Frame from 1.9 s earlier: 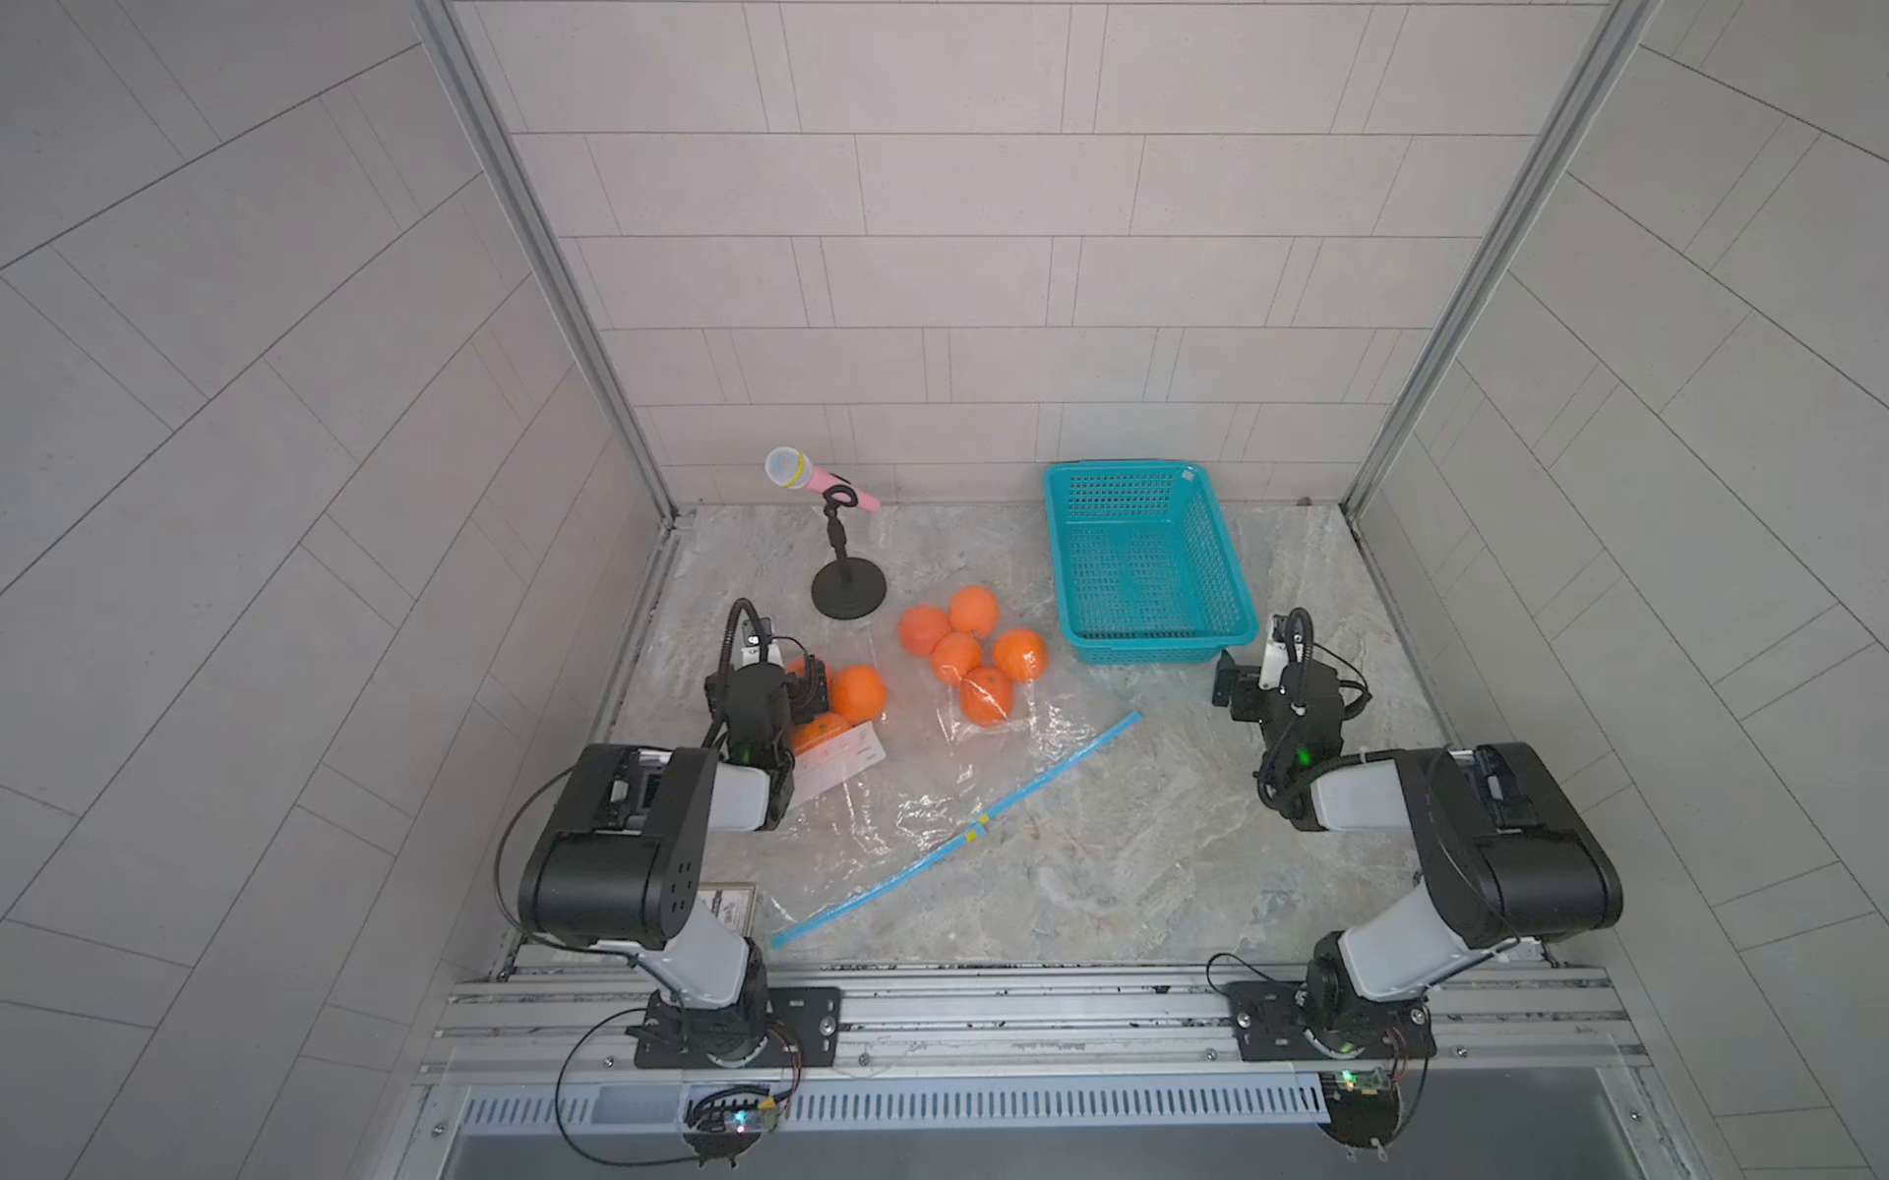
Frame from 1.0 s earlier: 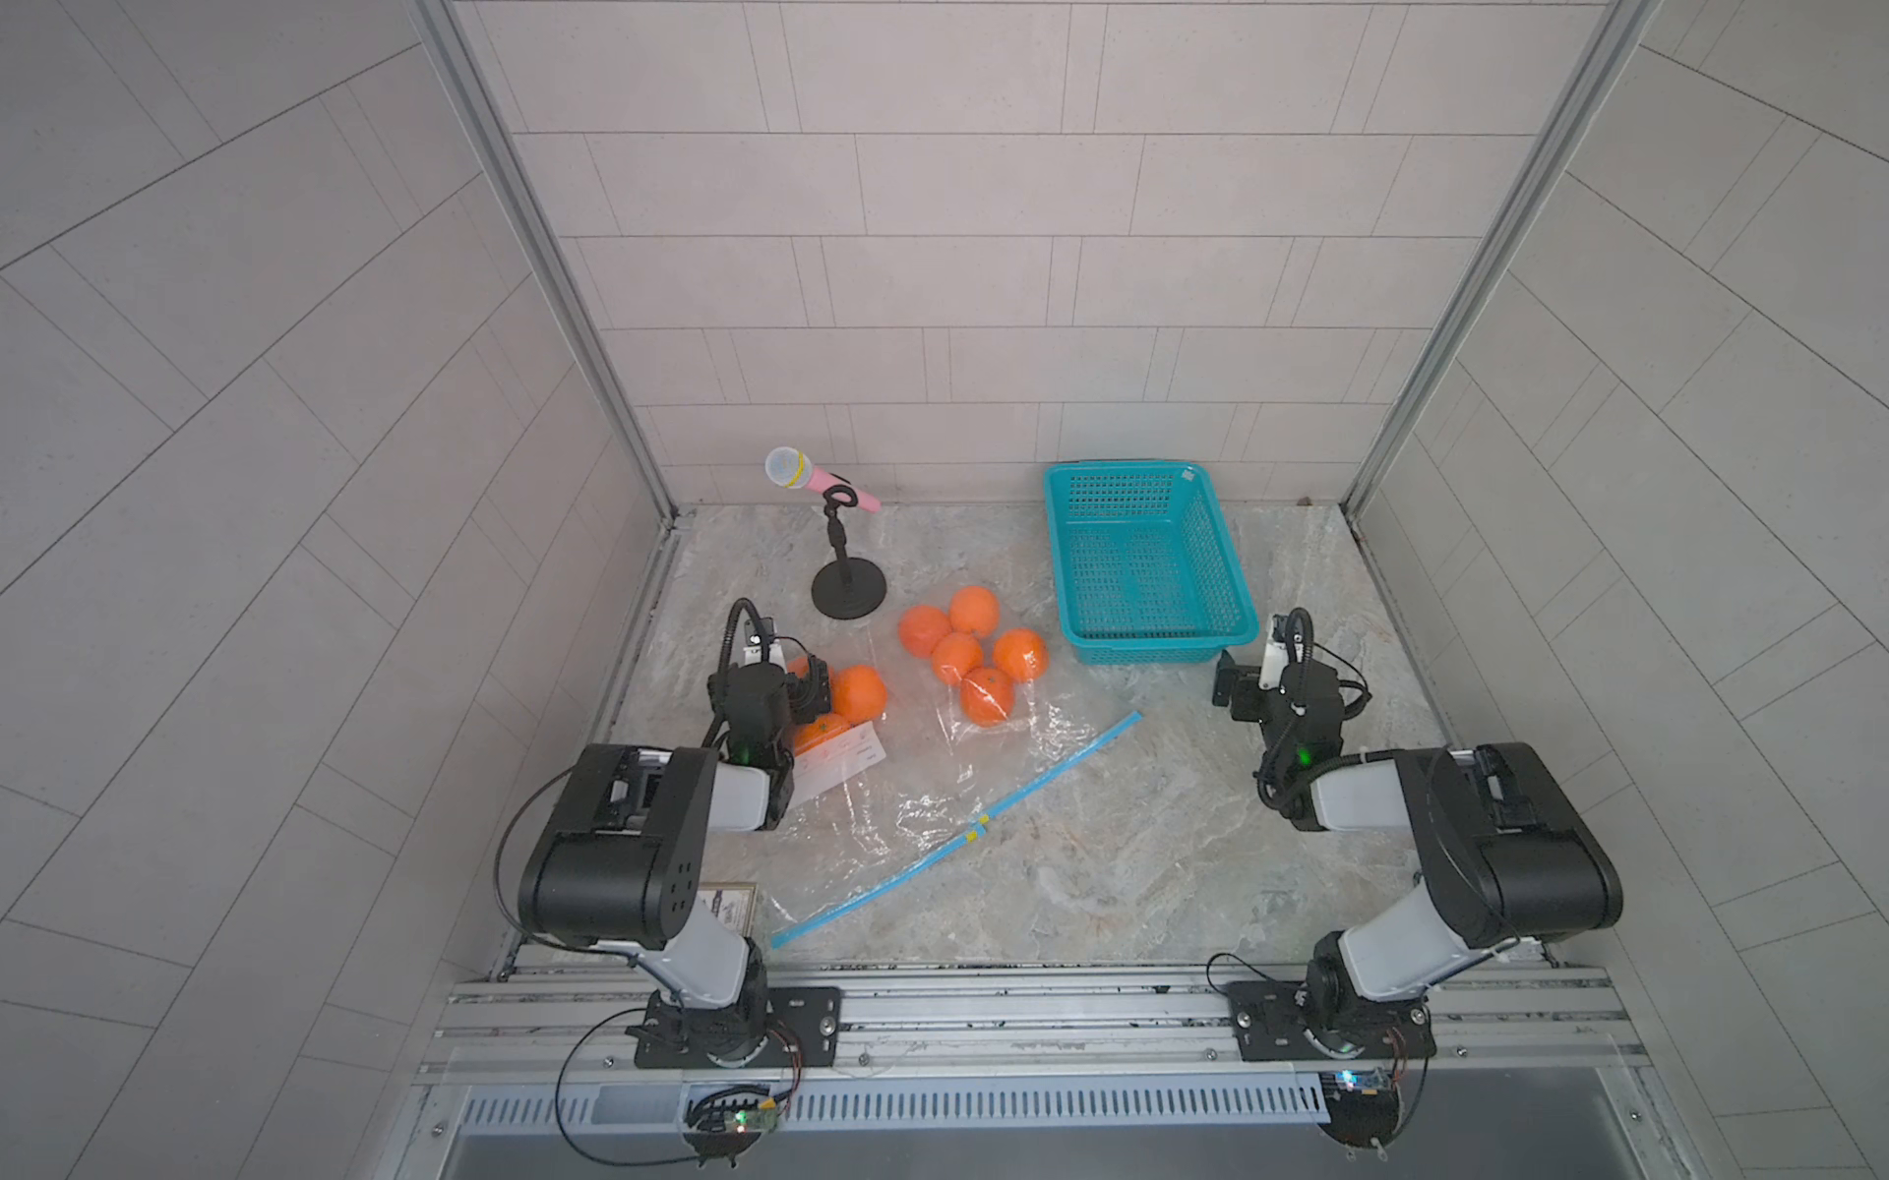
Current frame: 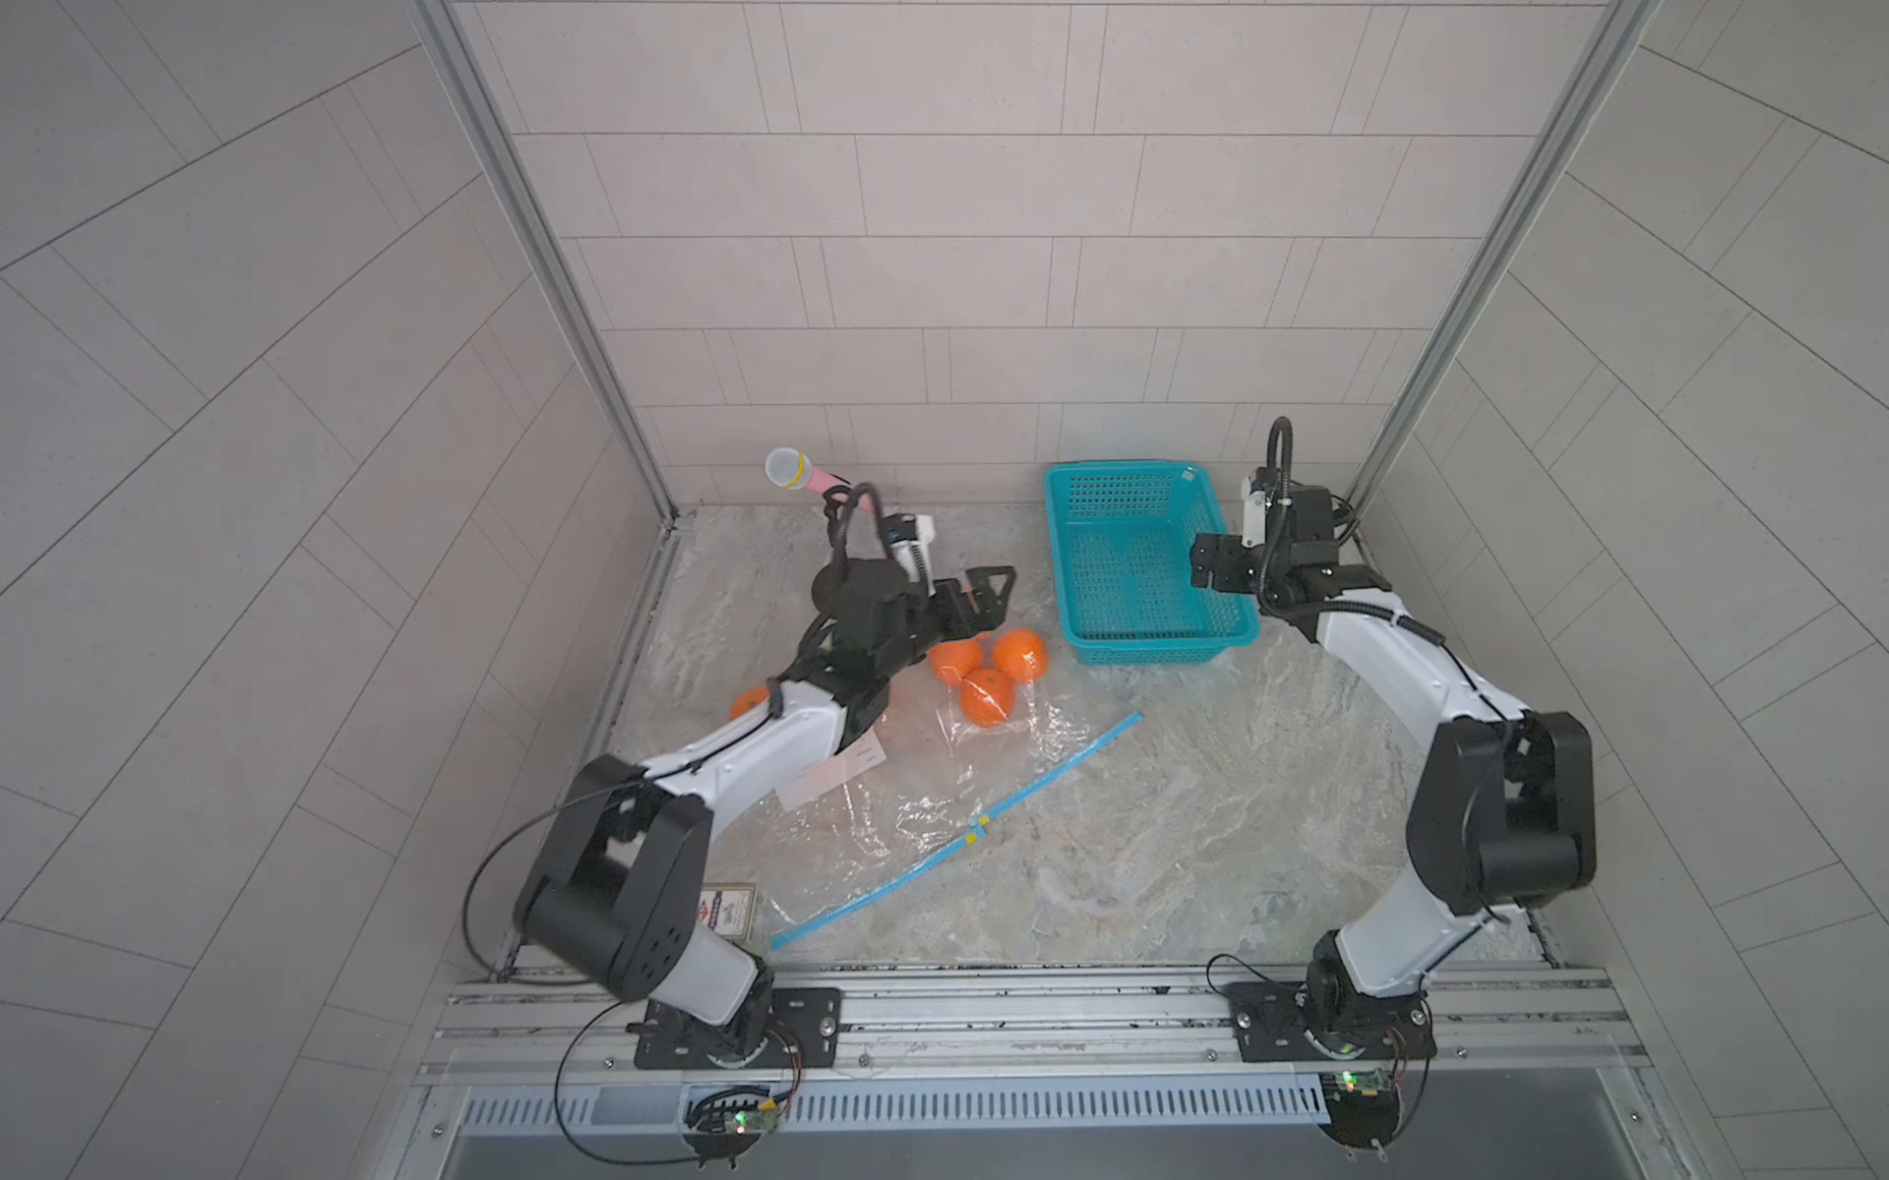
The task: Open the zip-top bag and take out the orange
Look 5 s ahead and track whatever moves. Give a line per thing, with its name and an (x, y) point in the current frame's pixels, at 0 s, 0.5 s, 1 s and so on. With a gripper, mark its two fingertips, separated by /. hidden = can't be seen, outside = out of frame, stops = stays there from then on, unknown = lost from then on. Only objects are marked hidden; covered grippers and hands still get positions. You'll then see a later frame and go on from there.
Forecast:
teal plastic basket: (1145, 560) (1145, 560) (1182, 583) (1219, 605) stops
clear zip-top bag of oranges: (1003, 699) (1006, 701) (1009, 705) (1012, 708) (1012, 708) (1012, 708) (1012, 708) (1006, 705) (998, 685) (989, 665) (995, 655)
left gripper: (974, 572)/(1015, 569) (1039, 595)/(1062, 607) (1120, 648)/(1135, 667) (1151, 687)/(1170, 706) (1044, 669)/(1069, 684) (983, 711)/(1001, 740) (989, 714)/(1001, 743) (989, 705)/(1006, 726) (956, 691)/(984, 700) (923, 676)/(961, 674) (939, 732)/(983, 737)
right gripper: (1195, 546)/(1219, 566) (1212, 588)/(1229, 606) (1249, 637)/(1265, 655) (1252, 678)/(1272, 699) (1124, 735)/(1150, 765) (1063, 779)/(1086, 814) (1054, 779)/(1074, 811) (1042, 746)/(1054, 764) (1041, 708)/(1049, 721) (1039, 669)/(1045, 678) (1057, 643)/(1060, 652)

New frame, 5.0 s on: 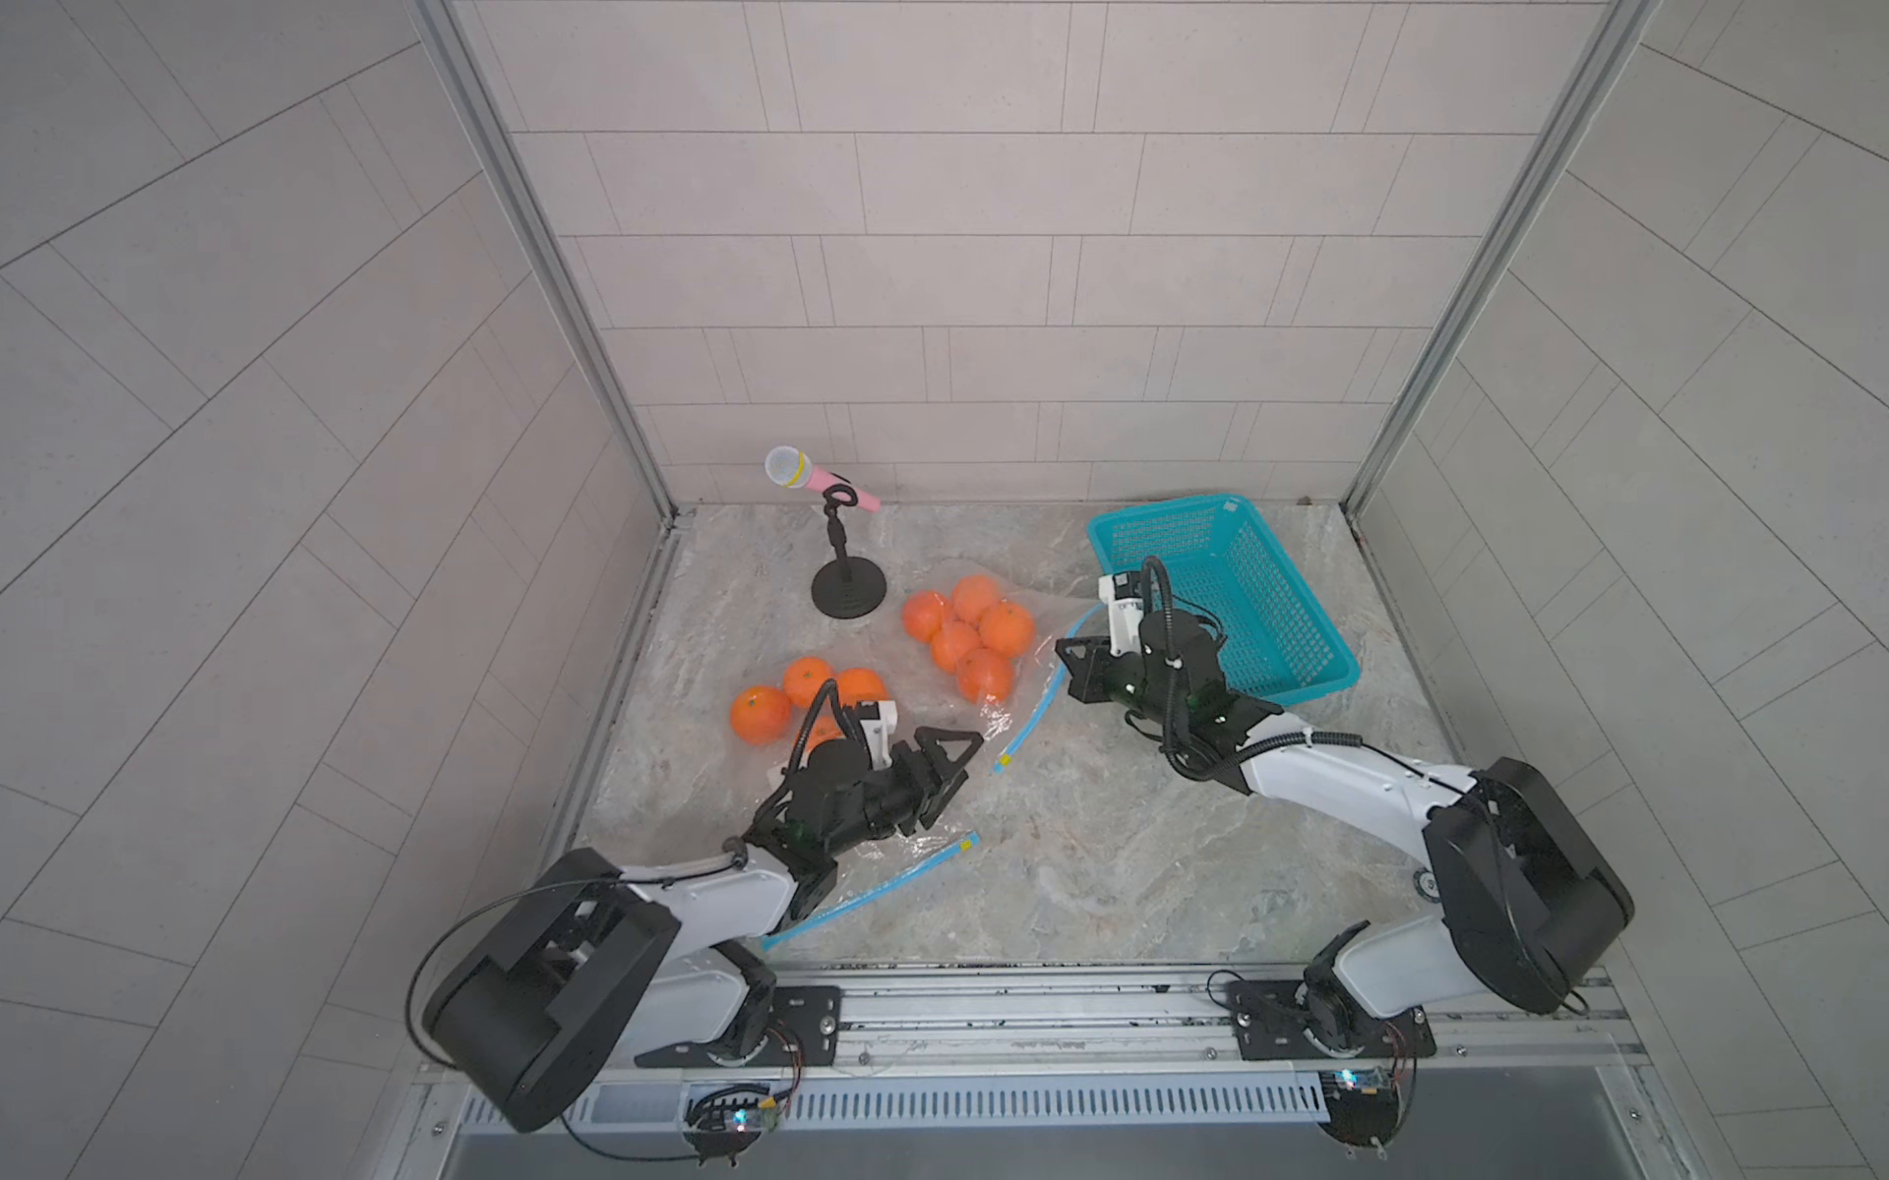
left gripper: (939, 732)/(983, 737) (955, 748)/(995, 751) (980, 754)/(999, 761) (1001, 761)/(1005, 768) (1013, 766)/(1016, 772) (1021, 757)/(1024, 763) (1034, 744)/(1035, 750) (1015, 737)/(1015, 742) (991, 731)/(991, 737) stops
right gripper: (1057, 643)/(1060, 652) (1055, 647)/(1058, 656) (1060, 652)/(1063, 661) (1065, 654)/(1068, 663) (1068, 652)/(1073, 661) (1076, 662)/(1102, 671) (1074, 733)/(1112, 740) (1038, 769)/(1047, 800) (1003, 752)/(999, 788) (986, 740)/(989, 770) (980, 723)/(983, 749)

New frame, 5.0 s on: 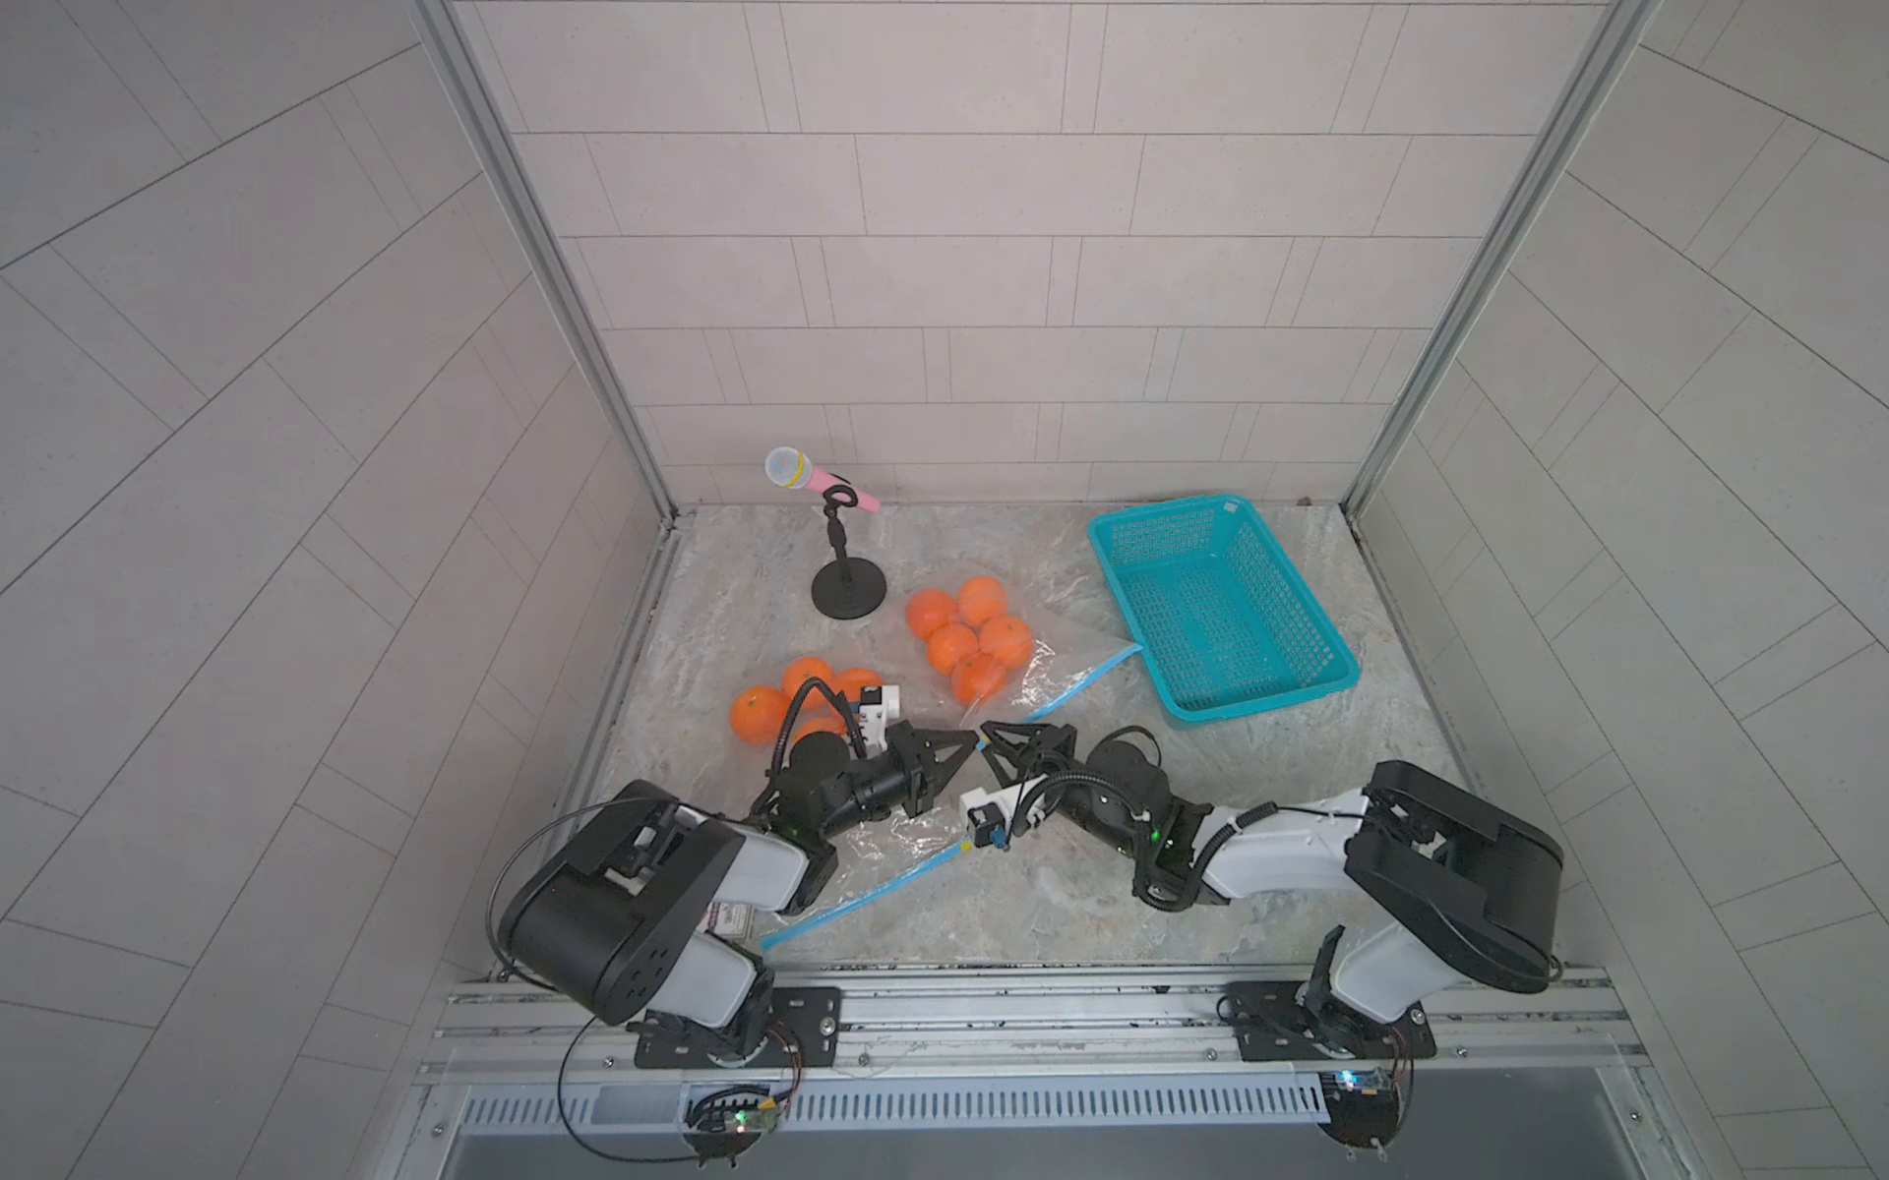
right gripper: (980, 723)/(983, 749) (980, 732)/(983, 737) (980, 728)/(981, 734) (981, 724)/(981, 730) (995, 706)/(997, 714) (1009, 678)/(1012, 687) (1029, 658)/(1032, 667) (1052, 650)/(1055, 659) (1066, 642)/(1069, 651) (1077, 633)/(1080, 642) (1083, 626)/(1086, 635)

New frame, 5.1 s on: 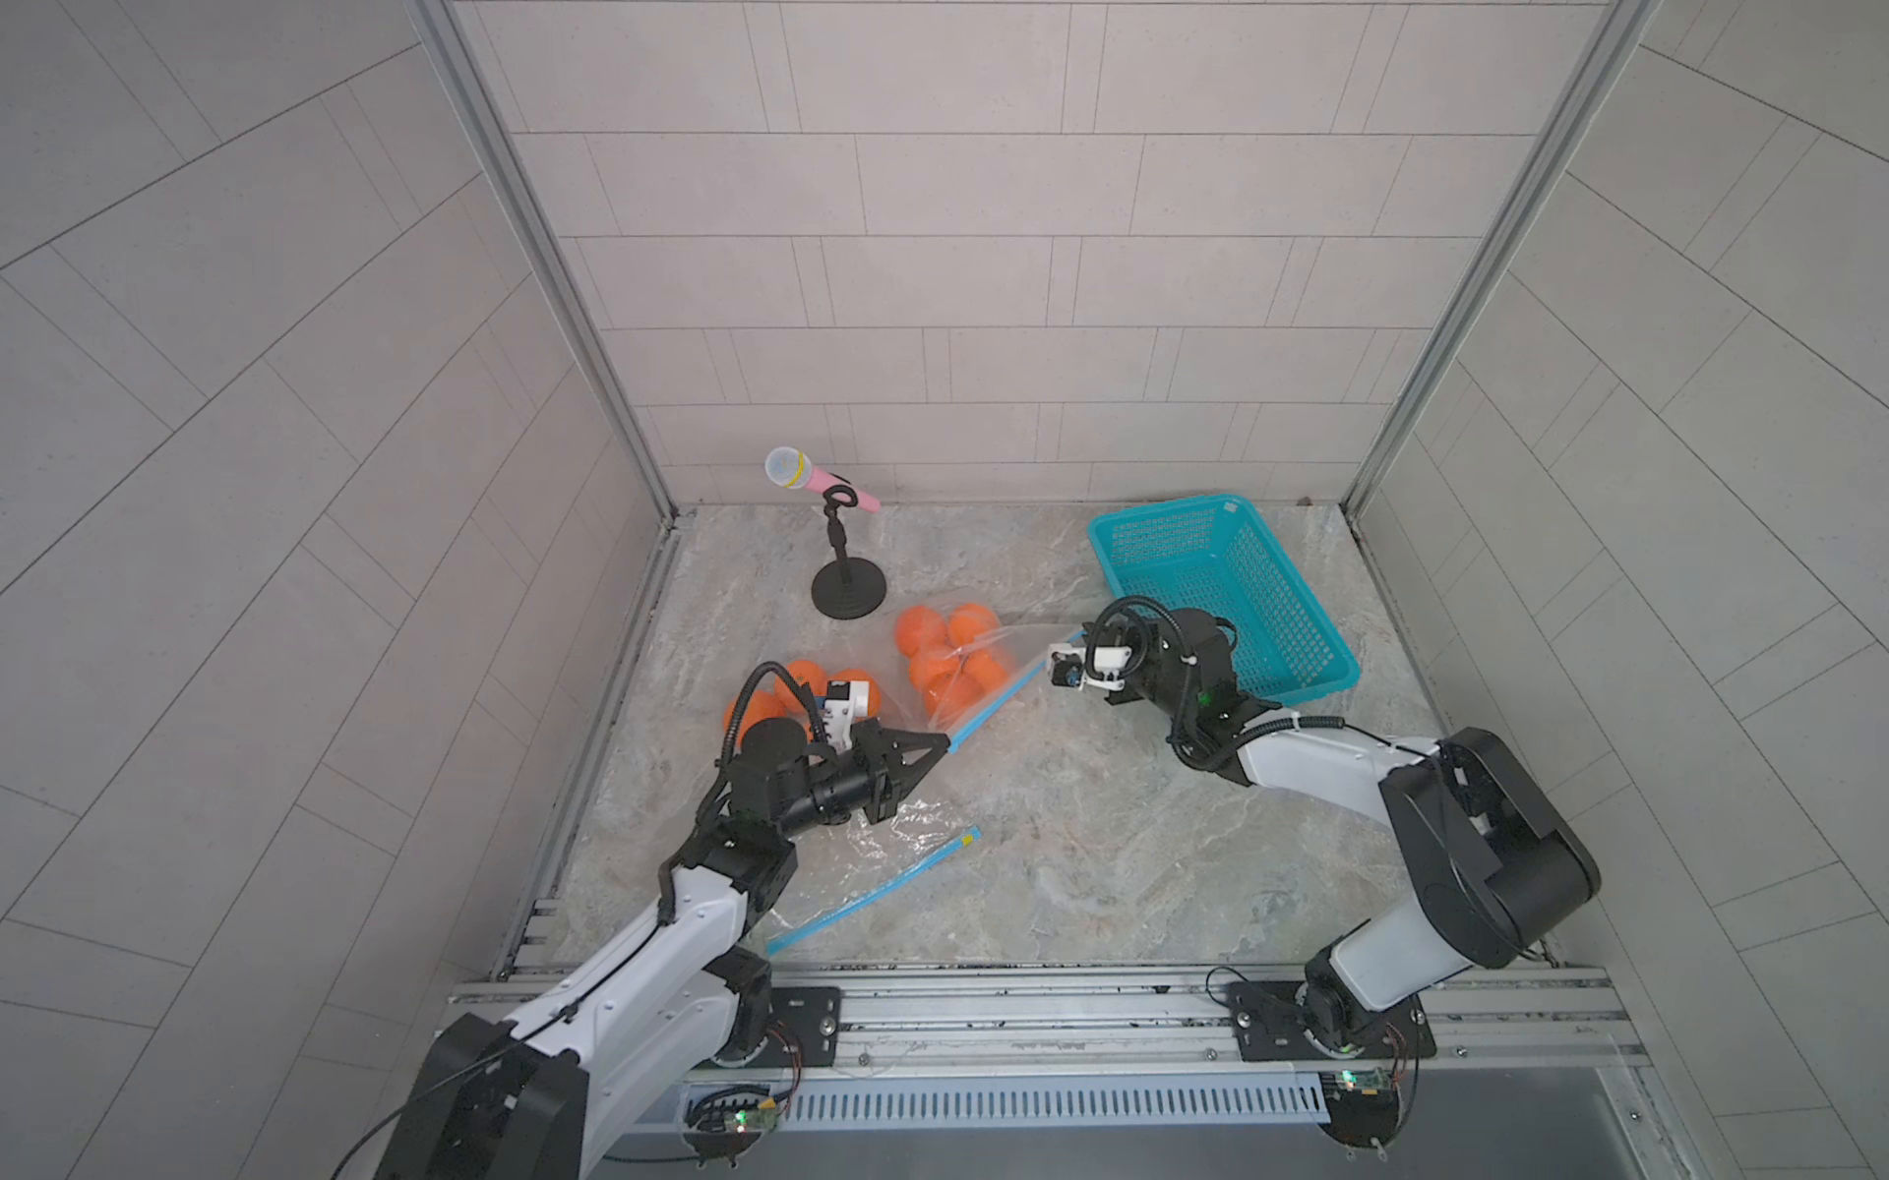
clear zip-top bag of oranges: (980, 661) (977, 661) (983, 676) (986, 697) (985, 701) (983, 695) (983, 690) (977, 681) (983, 673) stops
left gripper: (948, 735)/(948, 740) (950, 729)/(950, 735) (980, 740)/(968, 770) (971, 725)/(951, 759) (1010, 732)/(1004, 769) (1029, 722)/(1018, 750) (1033, 723)/(1027, 735) (1021, 684)/(1015, 693) (1033, 670)/(1027, 678) (1031, 652)/(1025, 661) (1021, 642)/(1015, 651)
right gripper: (1083, 625)/(1086, 634) (1083, 637)/(1101, 687) (1104, 673)/(1133, 723) (1067, 723)/(1101, 756) (1048, 713)/(1074, 743) (1048, 709)/(1060, 724) (1048, 708)/(1054, 717) (1039, 690)/(1045, 699) (1092, 678)/(1116, 714) (1043, 647)/(1057, 687) (1019, 647)/(1038, 691)

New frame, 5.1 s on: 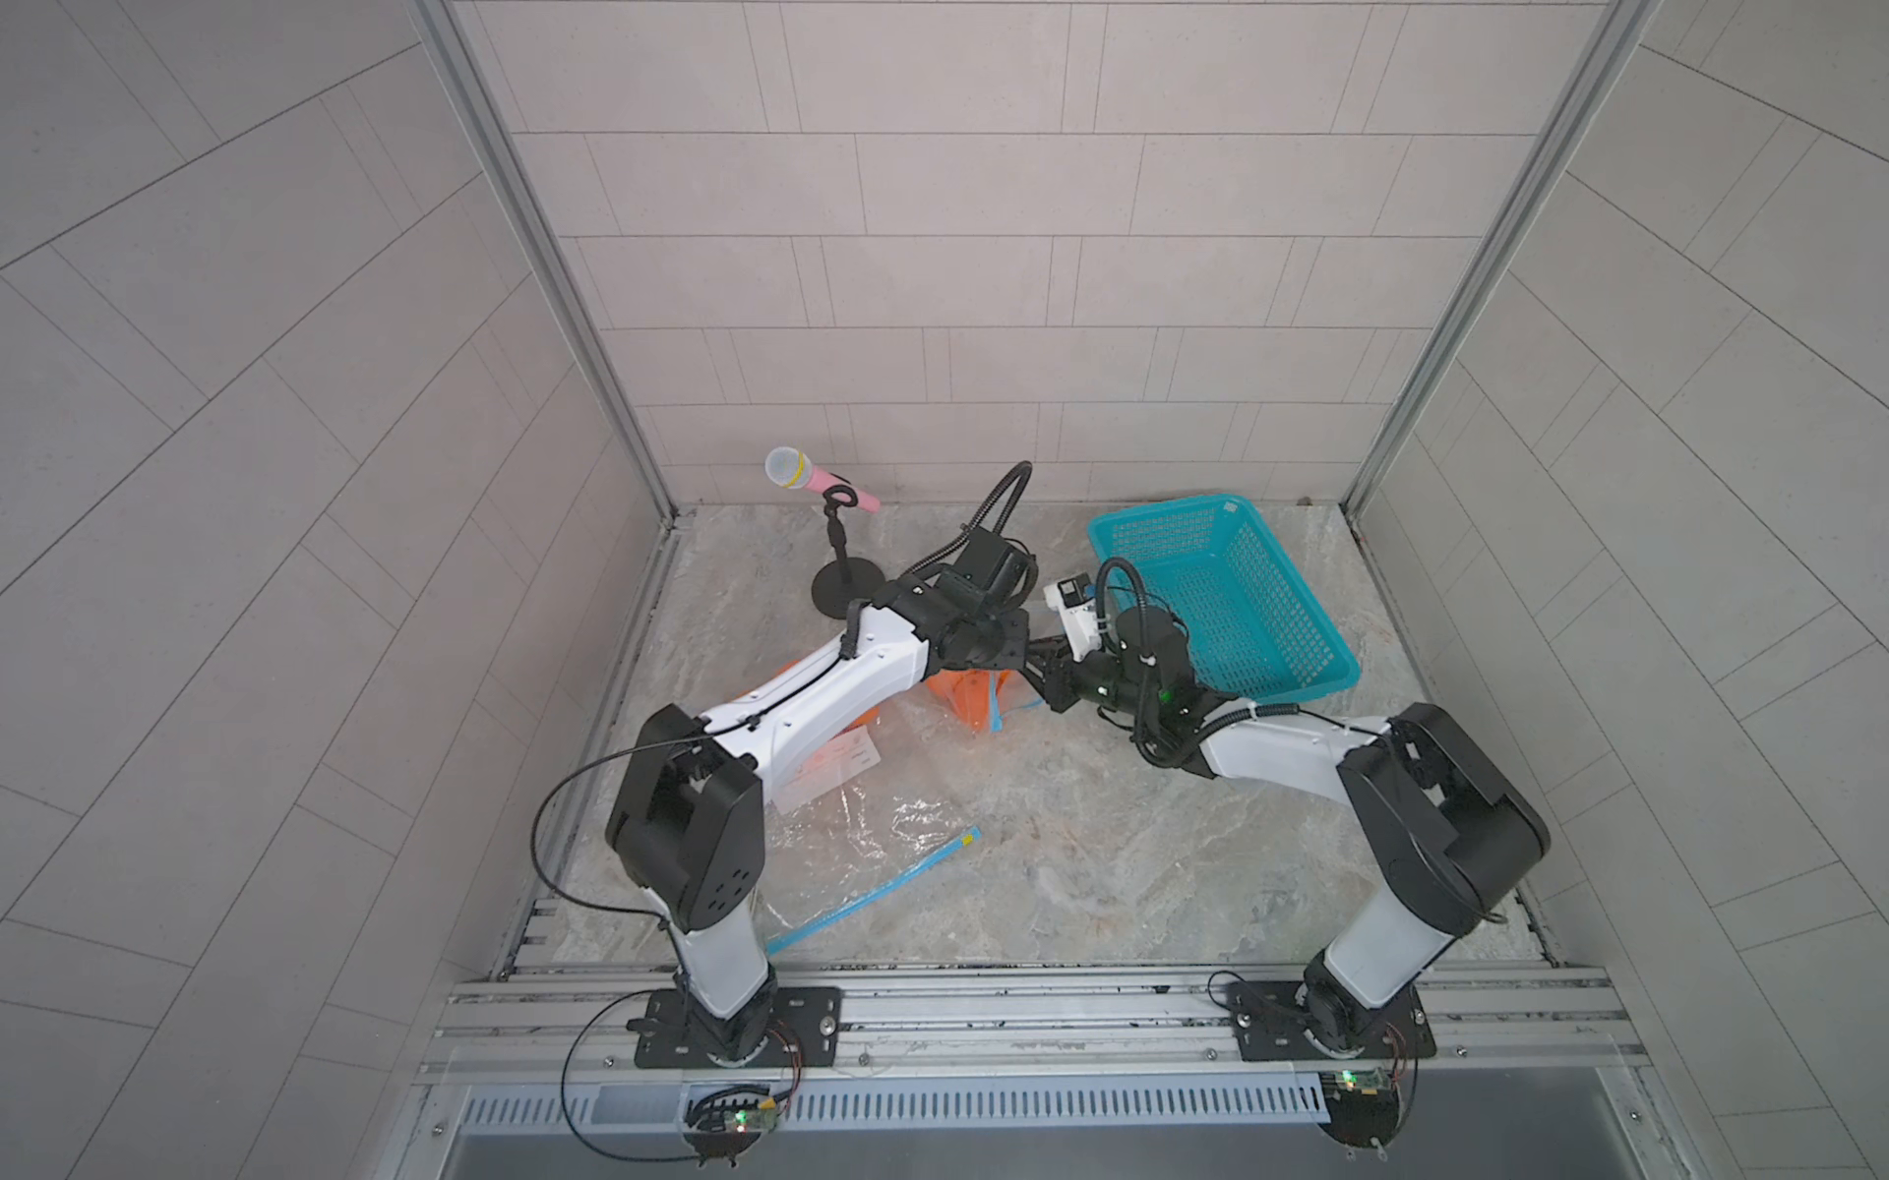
orange: (974, 696) (977, 696) (980, 701) (980, 702) (977, 702) (983, 694) (986, 685) (986, 674) (1006, 677) (1045, 677) (1109, 645)
left gripper: (1018, 640)/(1012, 649) (1024, 634)/(1018, 643) (1019, 659)/(1013, 668) (1017, 668)/(1011, 677) (1011, 674)/(1005, 683) (992, 678)/(986, 686) (972, 666)/(968, 675) (969, 653)/(966, 661) (981, 649)/(978, 658) (998, 655)/(995, 664) (1019, 646)/(1019, 662)
right gripper: (1015, 649)/(1036, 693) (1009, 670)/(1039, 708) (1029, 697)/(1064, 737) (1014, 695)/(1047, 736) (991, 706)/(1013, 745) (978, 702)/(1001, 740) (969, 694)/(999, 725) (965, 683)/(1001, 708) (987, 687)/(1021, 707) (1024, 689)/(1060, 703) (1081, 655)/(1123, 669)

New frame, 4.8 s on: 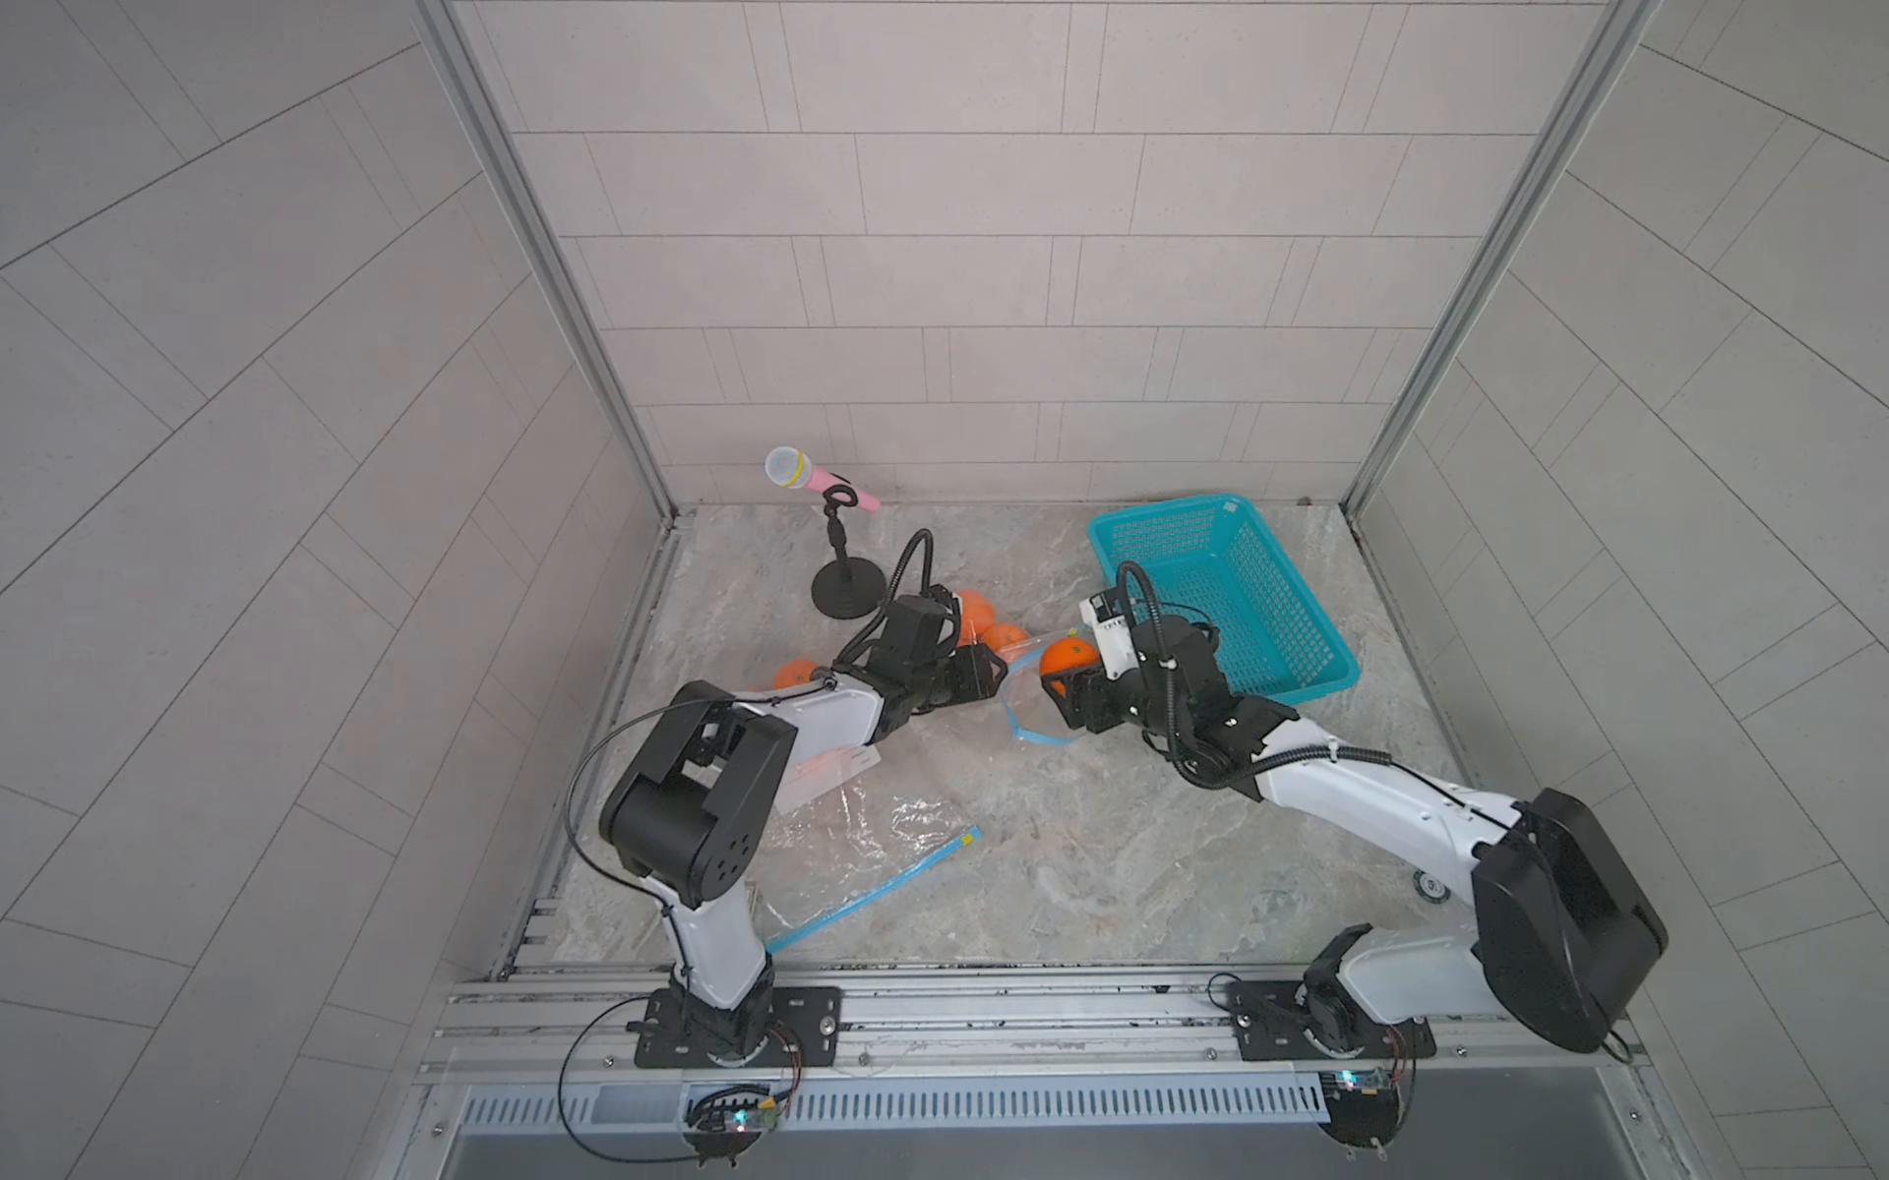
clear zip-top bag of oranges: (986, 664) (1015, 687) (1018, 690) (1017, 690) (1014, 691) (1006, 694) (999, 695) stops
orange: (1071, 667) (1166, 614) (1181, 631) (1179, 654) stops
left gripper: (1006, 664)/(1003, 673) (1039, 619)/(1042, 646) (1066, 608)/(1068, 634) (1015, 616)/(1016, 642) (974, 624)/(974, 650) (976, 632)/(974, 655) (979, 641)/(976, 660) (984, 650)/(980, 667) (990, 660)/(984, 673) (986, 669)/(981, 681) (992, 676)/(986, 688)
right gripper: (1045, 678)/(1086, 690) (1136, 619)/(1178, 637) (1151, 617)/(1178, 643) (1153, 630)/(1176, 661) (1143, 651)/(1165, 687) (1085, 707)/(1118, 742) (1043, 734)/(1082, 767) (1024, 718)/(1063, 746) (1005, 703)/(1044, 725) (991, 689)/(1031, 710) (1014, 704)/(1047, 726)

